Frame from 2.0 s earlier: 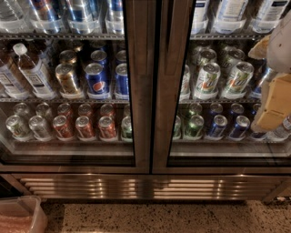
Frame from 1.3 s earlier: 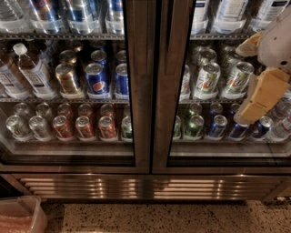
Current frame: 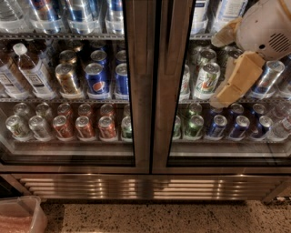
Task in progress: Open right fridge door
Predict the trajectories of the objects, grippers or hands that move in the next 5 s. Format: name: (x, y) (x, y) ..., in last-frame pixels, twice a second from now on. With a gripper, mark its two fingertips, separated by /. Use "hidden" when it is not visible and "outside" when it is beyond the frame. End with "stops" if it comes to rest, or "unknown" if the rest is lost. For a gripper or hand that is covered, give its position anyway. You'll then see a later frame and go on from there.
robot gripper: (212, 43)/(212, 104) (208, 44)/(209, 105) (204, 43)/(206, 104) (199, 42)/(203, 104) (190, 43)/(195, 103) (183, 44)/(190, 102) (183, 44)/(187, 101) (183, 43)/(185, 100) (183, 46)/(184, 104) (183, 47)/(178, 99) (182, 53)/(170, 90)

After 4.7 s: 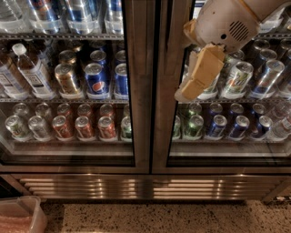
robot gripper: (183, 47)/(176, 98) (181, 55)/(170, 85) (176, 62)/(169, 70) (176, 62)/(169, 69) (176, 61)/(170, 66) (176, 59)/(170, 65) (176, 56)/(171, 61) (176, 55)/(171, 60) (175, 54)/(170, 59) (175, 53)/(170, 58) (175, 52)/(170, 56)

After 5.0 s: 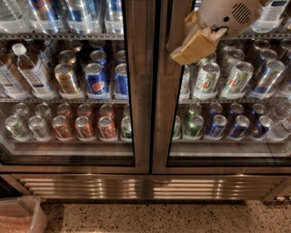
robot gripper: (175, 52)/(170, 56) (174, 51)/(170, 55) (174, 49)/(170, 53) (173, 48)/(169, 52) (173, 47)/(169, 51) (171, 45)/(167, 49) (171, 45)/(168, 49) (173, 44)/(170, 48) (175, 43)/(171, 47) (174, 43)/(171, 47) (170, 43)/(167, 47)

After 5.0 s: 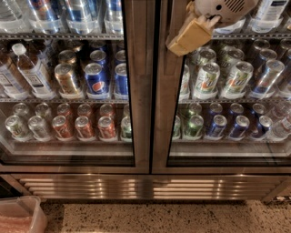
robot gripper: (170, 43)/(167, 47) (170, 43)/(167, 46) (171, 41)/(167, 44) (171, 39)/(168, 43) (172, 38)/(169, 41) (173, 36)/(170, 40) (174, 35)/(170, 39) (173, 35)/(170, 39) (174, 35)/(170, 38) (174, 34)/(171, 37) (174, 32)/(171, 35)

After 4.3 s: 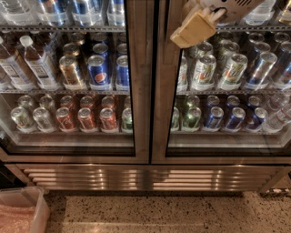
robot gripper: (174, 34)/(170, 38) (174, 32)/(171, 36) (175, 31)/(172, 34) (174, 29)/(171, 32) (174, 27)/(170, 30) (172, 26)/(169, 30) (172, 25)/(169, 29) (170, 25)/(167, 29) (168, 27)/(165, 31) (168, 25)/(165, 28) (167, 24)/(165, 28)

